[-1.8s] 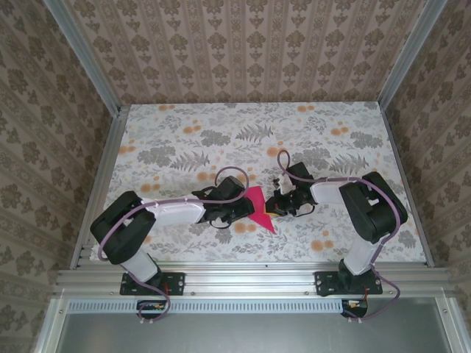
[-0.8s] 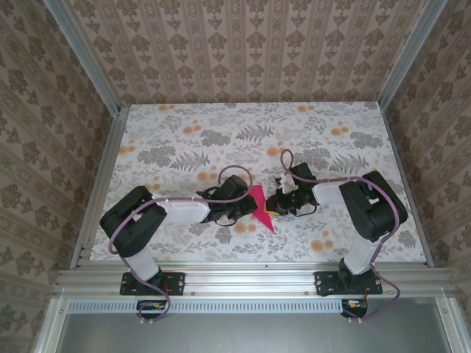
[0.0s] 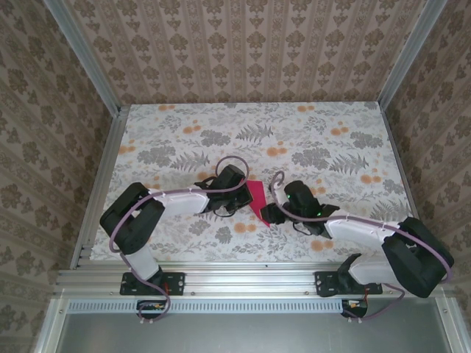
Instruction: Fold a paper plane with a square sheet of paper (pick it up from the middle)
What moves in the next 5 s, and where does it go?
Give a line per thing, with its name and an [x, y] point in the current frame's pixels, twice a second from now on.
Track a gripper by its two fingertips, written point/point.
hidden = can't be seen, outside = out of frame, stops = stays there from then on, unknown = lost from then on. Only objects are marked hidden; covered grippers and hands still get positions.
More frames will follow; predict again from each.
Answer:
pink folded paper: [257, 199] [257, 199] [256, 198] [255, 197] [255, 193] [258, 188] [259, 190] [259, 192] stops
robot's left gripper: [249, 200]/[249, 199] [250, 201]/[250, 200] [249, 200]/[249, 200] [249, 200]/[249, 200] [241, 201]/[251, 195] [237, 195]/[249, 189] [239, 192]/[253, 183] [247, 191]/[259, 184] [251, 190]/[251, 190] stops
robot's right gripper: [261, 210]/[269, 206] [255, 220]/[262, 211] [257, 217]/[262, 210] [258, 214]/[260, 212] [259, 209]/[259, 209] [261, 207]/[261, 207] [263, 208]/[264, 208] [262, 210]/[264, 209] [261, 213]/[268, 209] [261, 217]/[271, 210] [258, 218]/[267, 212]

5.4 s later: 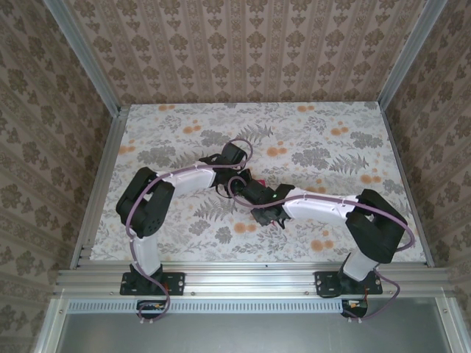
robot's left gripper: [251, 190]/[251, 190] [251, 190]/[251, 190] [247, 190]/[251, 188] [239, 188]/[249, 183] [245, 193]/[250, 191] [254, 196]/[259, 194] [257, 196]/[261, 194] stops
robot's right gripper: [262, 216]/[269, 211] [265, 214]/[268, 212] [265, 216]/[265, 216] [259, 215]/[259, 215] [256, 213]/[256, 213] [255, 212]/[258, 213] [259, 213]/[263, 214] [262, 215]/[263, 215] [259, 214]/[264, 215] [262, 212]/[269, 213] [264, 212]/[269, 213]

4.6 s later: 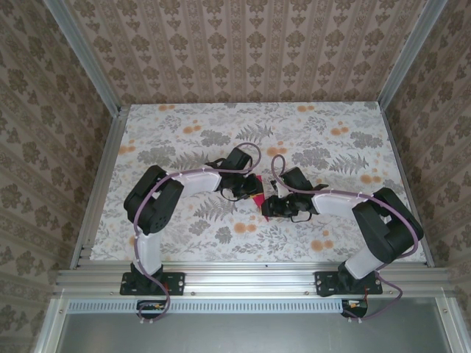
robot's right gripper: [262, 212]/[270, 212] [264, 213]/[268, 213] [266, 213]/[268, 213] [264, 211]/[269, 212] [263, 206]/[264, 206] [261, 203]/[262, 203] [261, 209]/[262, 209] [263, 210]/[264, 210] [266, 216]/[267, 216] stops

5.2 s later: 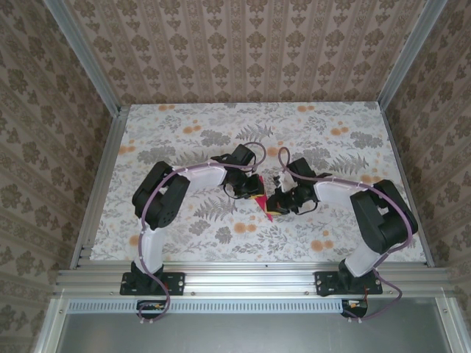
robot's left gripper: [258, 196]/[262, 195] [259, 194]/[263, 193] [257, 187]/[264, 185] [262, 191]/[268, 189] [263, 191]/[269, 189] [260, 189]/[265, 188] [250, 182]/[256, 180] [241, 174]/[246, 172] [243, 166]/[247, 165] [258, 194]/[262, 193] [258, 193]/[262, 192]

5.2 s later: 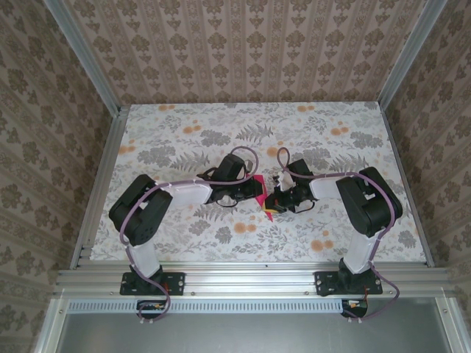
robot's left gripper: [259, 192]/[262, 191] [260, 197]/[262, 196] [260, 200]/[262, 199] [258, 199]/[261, 198] [249, 190]/[252, 189] [244, 185]/[250, 182] [255, 189]/[260, 186] [245, 181]/[250, 179] [240, 176]/[244, 173] [242, 172]/[245, 170] [250, 189]/[254, 187]

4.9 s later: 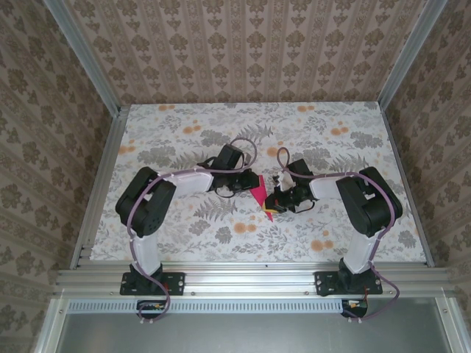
robot's left gripper: [255, 185]/[258, 184] [247, 171]/[252, 170] [259, 190]/[262, 190] [259, 191]/[261, 190] [259, 191]/[261, 190] [259, 191]/[261, 190] [260, 191]/[262, 191] [261, 192]/[263, 192] [260, 192]/[262, 192] [260, 193]/[262, 192] [251, 186]/[262, 185]
robot's right gripper: [264, 210]/[264, 210] [263, 210]/[264, 210] [263, 209]/[263, 209] [263, 210]/[264, 210] [266, 215]/[266, 215] [269, 218]/[269, 218] [271, 220]/[271, 220] [271, 220]/[271, 220] [273, 221]/[273, 221] [275, 221]/[276, 222] [291, 192]/[305, 195]

